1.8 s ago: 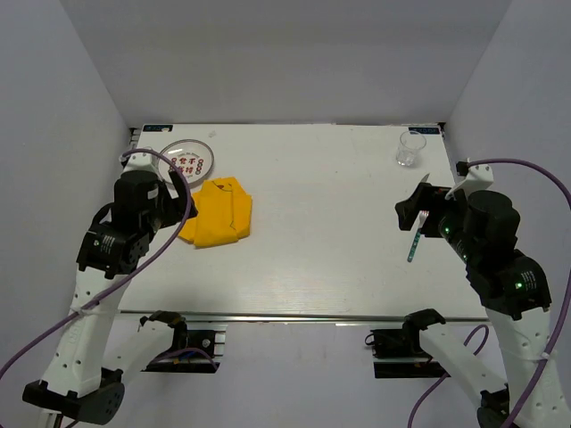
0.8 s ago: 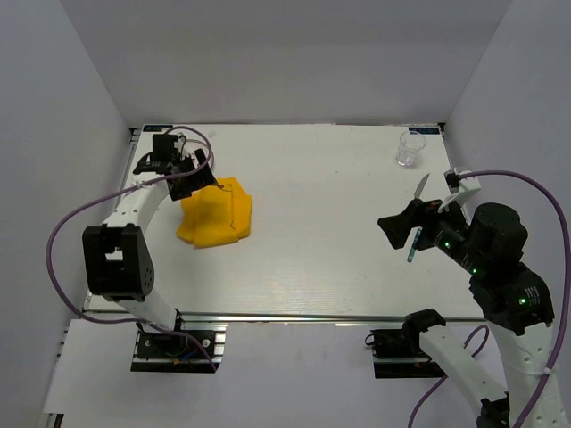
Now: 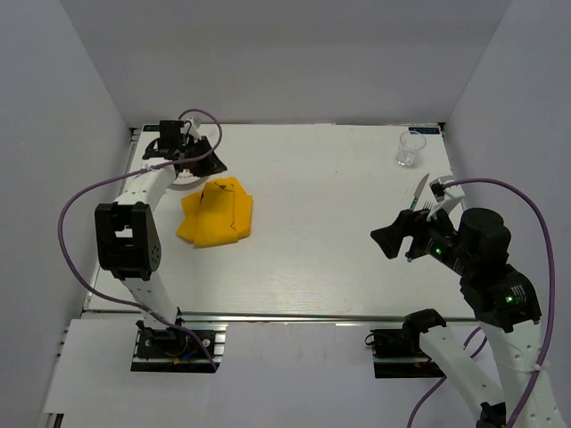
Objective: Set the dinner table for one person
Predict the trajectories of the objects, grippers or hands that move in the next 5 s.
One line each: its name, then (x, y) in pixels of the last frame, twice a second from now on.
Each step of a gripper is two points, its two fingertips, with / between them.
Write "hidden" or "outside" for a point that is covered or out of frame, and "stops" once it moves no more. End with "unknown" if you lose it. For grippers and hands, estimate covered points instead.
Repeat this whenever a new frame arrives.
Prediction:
yellow Pikachu placemat: (216, 212) (216, 212) (219, 210) (243, 187) (268, 175) (273, 208) stops
robot's left gripper: (221, 170)/(225, 168) (189, 167)/(212, 157) (218, 189)/(218, 189) (248, 143)/(248, 143) (286, 212)/(299, 214) (257, 225)/(279, 221) (252, 219)/(277, 210) (252, 224)/(273, 216) (261, 222)/(268, 220) (265, 219)/(265, 219) (268, 215)/(268, 215)
robot's right gripper: (372, 231)/(398, 224) (372, 231)/(398, 224) (374, 231)/(400, 224) (372, 233)/(398, 227) (368, 233)/(393, 229) (350, 242)/(373, 247) (335, 232)/(353, 239) (333, 239)/(351, 245) (334, 242)/(352, 247) (326, 249)/(340, 254) (316, 232)/(325, 237)

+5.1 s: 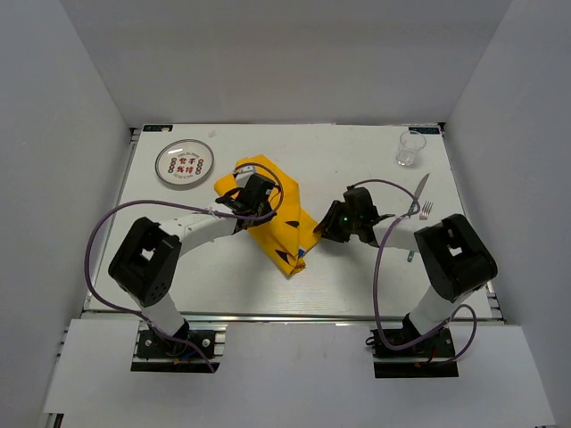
yellow Pikachu placemat: (273, 211) (272, 212) (288, 152) (319, 189) (324, 139) (311, 169) (304, 193) stops
robot's left gripper: (268, 214)/(268, 214) (268, 205)/(268, 205) (178, 134)/(178, 134) (222, 162)/(222, 162) (237, 81)/(237, 81) (224, 164)/(231, 160) (208, 209)/(232, 193) (235, 212)/(259, 201) (236, 222)/(259, 211) (236, 222)/(259, 211) (235, 215)/(259, 204)
robot's right gripper: (315, 231)/(321, 234) (319, 229)/(319, 229) (407, 153)/(407, 153) (415, 157)/(415, 157) (408, 81)/(408, 81) (394, 160)/(398, 161) (378, 190)/(400, 201) (349, 201)/(372, 208) (346, 194)/(370, 197) (344, 184)/(368, 187) (345, 182)/(369, 186)

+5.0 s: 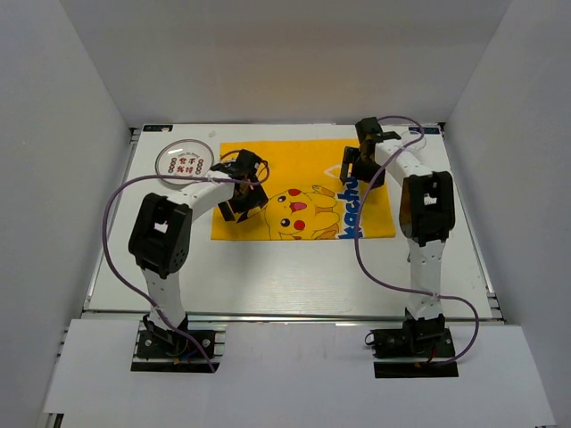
white plate with red characters: (185, 163) (185, 163) (185, 163) (185, 163) (188, 161) (217, 129) (274, 158) (304, 180) (303, 185) stops
robot's left gripper: (234, 218)/(258, 207) (209, 183)/(231, 164) (170, 200)/(182, 176) (169, 198)/(176, 177) (173, 181)/(173, 180) (188, 148)/(189, 147) (276, 177)/(277, 176) (278, 183)/(279, 183) (264, 194)/(280, 179) (210, 189)/(236, 175) (170, 229)/(200, 218)
robot's right gripper: (345, 184)/(369, 188) (340, 171)/(365, 176) (333, 221)/(345, 218) (341, 241)/(352, 233) (340, 239)/(353, 235) (345, 236)/(361, 233) (349, 235)/(366, 237) (350, 239)/(369, 242) (350, 236)/(369, 240) (379, 163)/(404, 178) (421, 125)/(442, 139)

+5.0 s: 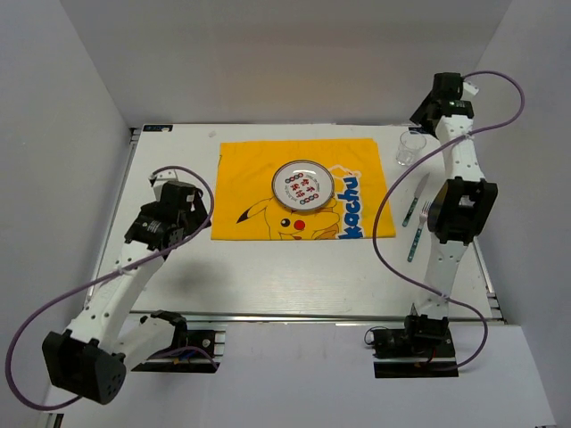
clear drinking glass: (410, 148) (410, 148) (408, 151) (372, 134) (364, 143) stops
robot's left gripper: (170, 229)/(200, 218) (172, 226)/(202, 217) (176, 226)/(206, 217) (179, 226)/(209, 218) stops
robot's right gripper: (421, 125)/(442, 139) (417, 150)/(436, 161) (422, 154)/(422, 154) (388, 132)/(388, 132) (378, 141)/(378, 141) (366, 127)/(388, 136) (414, 185)/(438, 199) (409, 205)/(424, 214) (407, 203)/(420, 210) (408, 208)/(414, 212) (411, 211)/(411, 211)

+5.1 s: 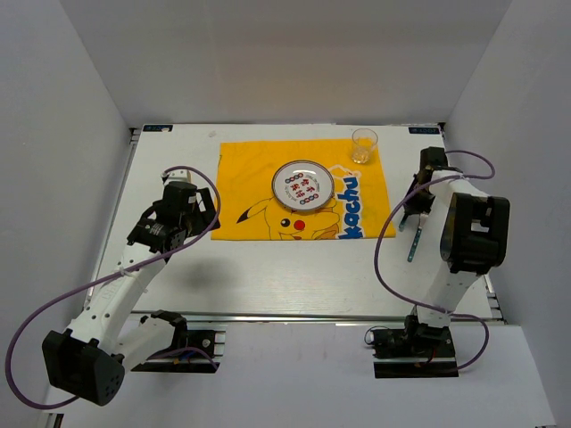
green-handled knife: (410, 203) (381, 195) (371, 206) (369, 201) stops
green-handled fork: (419, 231) (419, 231) (419, 231) (419, 231) (419, 231) (419, 231) (419, 231) (420, 226) (329, 200) (240, 195) (242, 194)
robot's right gripper: (408, 211)/(409, 211) (381, 208)/(382, 208) (372, 217)/(373, 217) (371, 212)/(371, 212) (360, 206)/(384, 208) (399, 223)/(425, 235) (409, 240)/(428, 250) (417, 235)/(417, 235) (331, 207)/(331, 207) (230, 200)/(231, 200) (243, 203)/(243, 203)

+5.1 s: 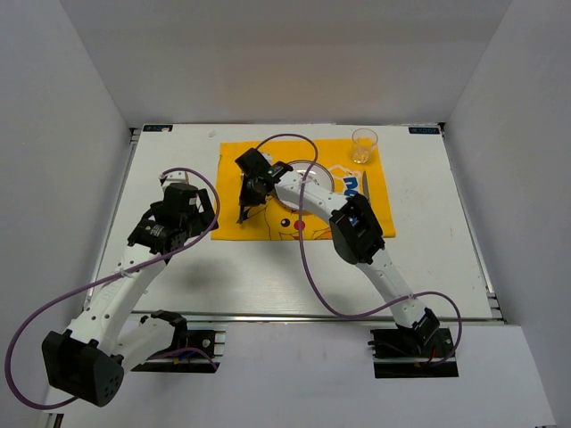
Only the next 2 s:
robot's right gripper: (243, 204)/(243, 204) (243, 208)/(244, 209) (240, 208)/(240, 208) (223, 201)/(245, 206) (269, 181)/(298, 179)

